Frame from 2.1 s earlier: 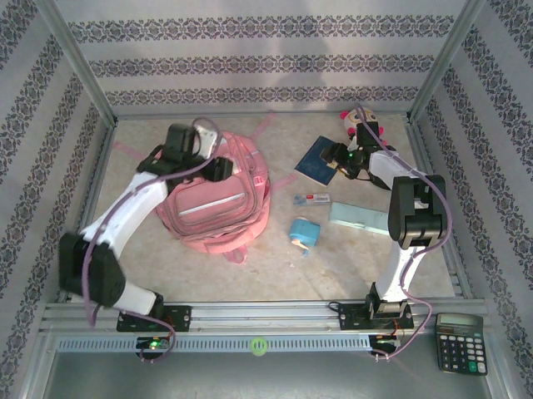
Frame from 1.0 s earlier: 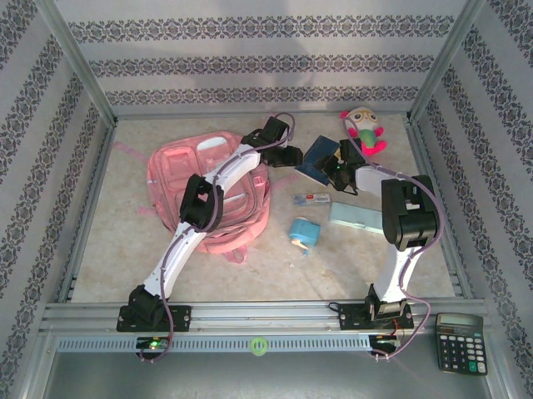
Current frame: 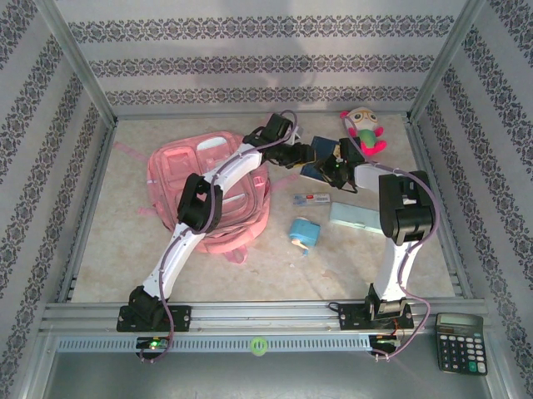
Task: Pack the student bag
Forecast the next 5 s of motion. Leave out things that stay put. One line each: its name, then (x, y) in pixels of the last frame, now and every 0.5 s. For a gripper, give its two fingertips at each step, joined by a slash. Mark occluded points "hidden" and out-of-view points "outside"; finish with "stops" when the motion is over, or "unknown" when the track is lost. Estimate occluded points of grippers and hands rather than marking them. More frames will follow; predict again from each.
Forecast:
dark blue notebook: (323, 160) (324, 161) (323, 160) (323, 160) (321, 159) (327, 153) (320, 158) (303, 152) (286, 145) (277, 141) (302, 174)
robot's left gripper: (304, 163)/(313, 160) (296, 163)/(306, 161) (299, 170)/(308, 168) (300, 169)/(309, 165) (300, 169)/(308, 164) (314, 161)/(321, 156) (308, 166)/(310, 166) (282, 156)/(284, 156) (267, 160)/(268, 160) (260, 170)/(265, 169) (218, 192)/(236, 209)
robot's right gripper: (317, 169)/(323, 176) (332, 164)/(346, 175) (330, 174)/(337, 179) (331, 174)/(334, 177) (331, 174)/(334, 177) (319, 173)/(322, 176) (320, 168)/(326, 175) (317, 149)/(330, 158) (287, 162)/(296, 164) (282, 154)/(282, 154) (306, 184)/(307, 184)

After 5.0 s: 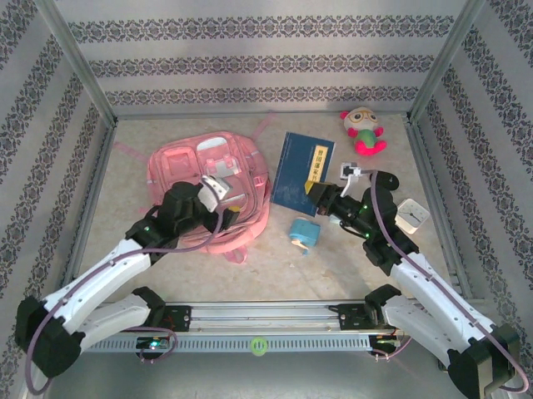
dark blue notebook: (302, 174) (300, 191) (297, 197) (289, 204) (257, 207) (230, 199) hidden hidden hidden hidden hidden
robot's left gripper: (218, 191)/(237, 208) (216, 195)/(229, 215) (221, 204)/(227, 214) (223, 182)/(223, 182) (220, 177)/(220, 177) (222, 174)/(222, 175) (221, 172)/(221, 172) (219, 174)/(219, 174) (223, 197)/(227, 199) (187, 171)/(206, 173) (175, 184)/(193, 182)
robot's right gripper: (306, 183)/(308, 183) (305, 198)/(306, 198) (303, 201)/(304, 202) (296, 210)/(297, 211) (261, 212)/(262, 213) (227, 194)/(227, 195) (215, 183)/(221, 192) (235, 198)/(245, 210) (254, 203)/(268, 206) (224, 244)/(228, 220) (226, 240)/(226, 240)

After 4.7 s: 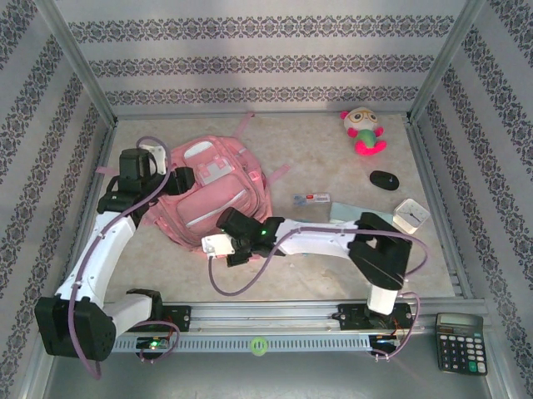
pink backpack: (208, 194) (217, 184) (230, 168) (233, 166) (238, 165) (234, 165) (229, 169) (226, 174) (232, 183) (237, 185) (248, 187)
robot's left gripper: (173, 175)/(192, 174) (178, 189)/(194, 186) (186, 207)/(199, 202) (194, 207)/(204, 202) (209, 195)/(211, 193) (206, 195)/(206, 195) (228, 211)/(228, 211) (232, 209)/(239, 215) (214, 203)/(224, 227) (227, 209)/(229, 213) (235, 216)/(235, 217)
robot's right gripper: (228, 256)/(224, 233) (237, 218)/(237, 218) (262, 178)/(262, 178) (264, 175)/(264, 175) (266, 173)/(266, 173) (266, 171)/(266, 170) (252, 185)/(252, 185) (259, 195)/(259, 195) (268, 209)/(268, 209) (270, 208)/(270, 208) (268, 215)/(280, 201)

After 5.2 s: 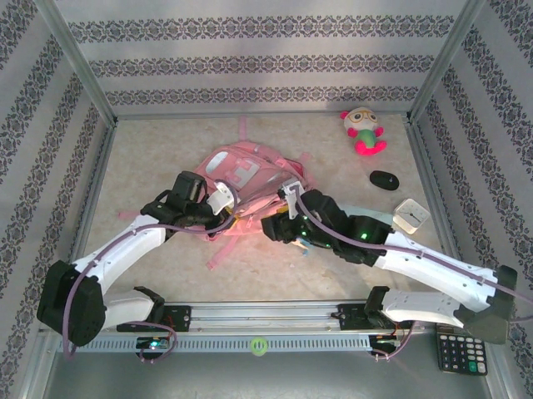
pink backpack: (251, 188) (253, 190) (252, 191) (252, 192) (232, 193) (218, 197) (212, 199) (208, 203) (207, 206) stops
robot's left gripper: (236, 217)/(237, 219) (238, 217)/(239, 218) (239, 217)/(240, 218) (240, 216)/(241, 218) (225, 217)/(226, 219) (214, 220)/(222, 240) (233, 235)/(235, 239) (210, 238)/(210, 241) (226, 230)/(233, 251) (222, 246)/(222, 246) (215, 235)/(221, 257)
robot's right gripper: (263, 220)/(277, 213) (245, 219)/(258, 220) (253, 214)/(263, 215) (263, 213)/(265, 213) (263, 226)/(263, 226) (251, 239)/(251, 239) (249, 246)/(249, 246) (256, 245)/(256, 245) (243, 252)/(243, 252) (254, 243)/(254, 243) (250, 252)/(250, 252)

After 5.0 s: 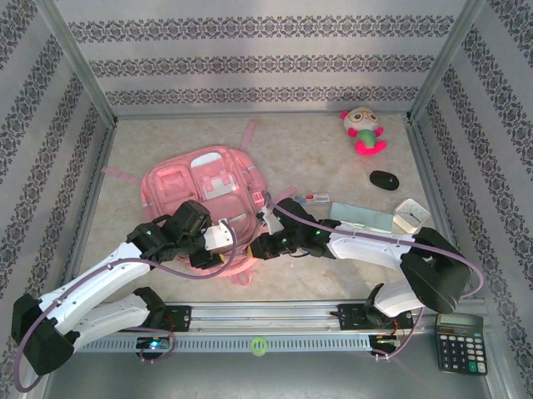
pink backpack: (205, 209) (206, 212) (208, 213) (210, 213) (213, 214) (217, 214) (218, 216) stops
robot's left gripper: (216, 234)/(221, 256) (233, 242)/(237, 255) (239, 256)/(240, 257) (242, 254)/(242, 255) (243, 254)/(243, 254) (245, 251)/(245, 252) (243, 246)/(243, 247) (226, 237)/(233, 261) (239, 251)/(240, 253) (225, 256)/(225, 256) (237, 232)/(247, 249)
robot's right gripper: (250, 252)/(250, 252) (252, 250)/(252, 250) (253, 252)/(253, 252) (251, 254)/(253, 253) (252, 256)/(255, 254) (262, 249)/(262, 249) (277, 236)/(277, 236) (261, 251)/(261, 251) (255, 252)/(255, 252) (266, 236)/(266, 236) (254, 244)/(254, 244)

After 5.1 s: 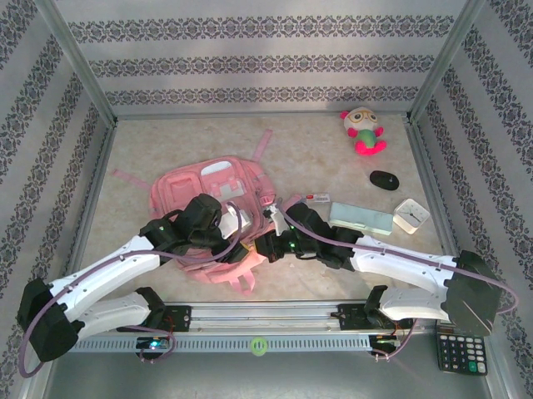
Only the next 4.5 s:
pink backpack: (214, 219) (211, 221) (209, 223) (210, 225) (211, 227) (212, 228) (212, 228) (214, 231) (217, 235) (217, 236)
robot's left gripper: (238, 233)/(248, 250) (238, 245)/(238, 245) (225, 255)/(225, 256) (223, 247)/(223, 262) (215, 232)/(217, 258) (226, 233)/(227, 261) (227, 232)/(230, 261) (225, 234)/(226, 235) (217, 245)/(217, 245) (215, 244)/(216, 244)
robot's right gripper: (253, 244)/(253, 244) (258, 235)/(258, 235) (277, 215)/(277, 215) (276, 196)/(282, 197) (262, 217)/(273, 214) (268, 224)/(279, 221) (272, 226)/(284, 222) (276, 221)/(288, 217) (275, 214)/(280, 200) (267, 224)/(265, 209)

